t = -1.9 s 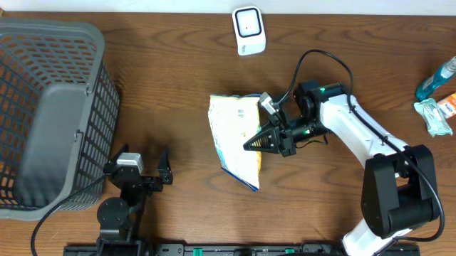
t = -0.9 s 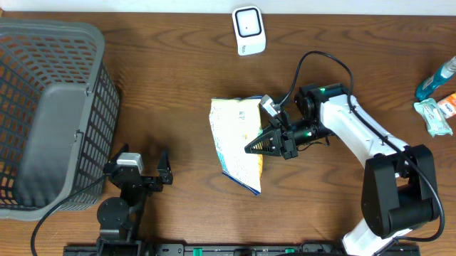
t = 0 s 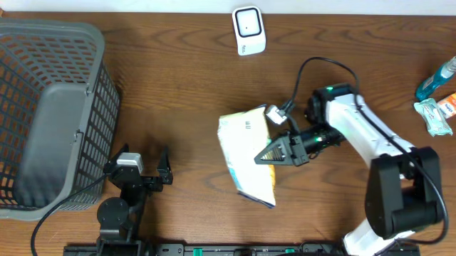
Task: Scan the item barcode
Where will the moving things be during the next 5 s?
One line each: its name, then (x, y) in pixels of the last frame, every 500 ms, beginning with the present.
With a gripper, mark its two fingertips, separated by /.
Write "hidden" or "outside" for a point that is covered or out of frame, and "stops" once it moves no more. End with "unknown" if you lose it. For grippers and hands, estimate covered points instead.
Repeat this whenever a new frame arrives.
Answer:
yellow and white snack bag: (248, 154) (289, 146) (301, 122) (307, 95) (294, 60) (287, 28) (281, 30) (294, 43) (349, 60) (391, 88) (399, 95)
robot's right gripper: (257, 159)/(257, 159) (294, 155)/(294, 155) (319, 124)/(319, 124) (301, 102)/(301, 102) (284, 54)/(284, 54) (278, 34)/(278, 34) (271, 36)/(271, 36) (282, 51)/(282, 51) (345, 62)/(345, 62) (398, 86)/(398, 86) (369, 68)/(401, 76)

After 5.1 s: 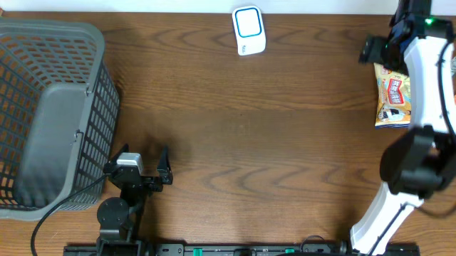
robot's right gripper: (365, 55)/(399, 65) (350, 25)/(398, 31) (368, 52)/(423, 56) (358, 106)/(410, 107) (356, 105)/(409, 103) (351, 94)/(405, 87) (337, 129)/(385, 116) (323, 140)/(367, 126) (327, 142)/(368, 135) (325, 147)/(363, 143) (325, 146)/(363, 143)

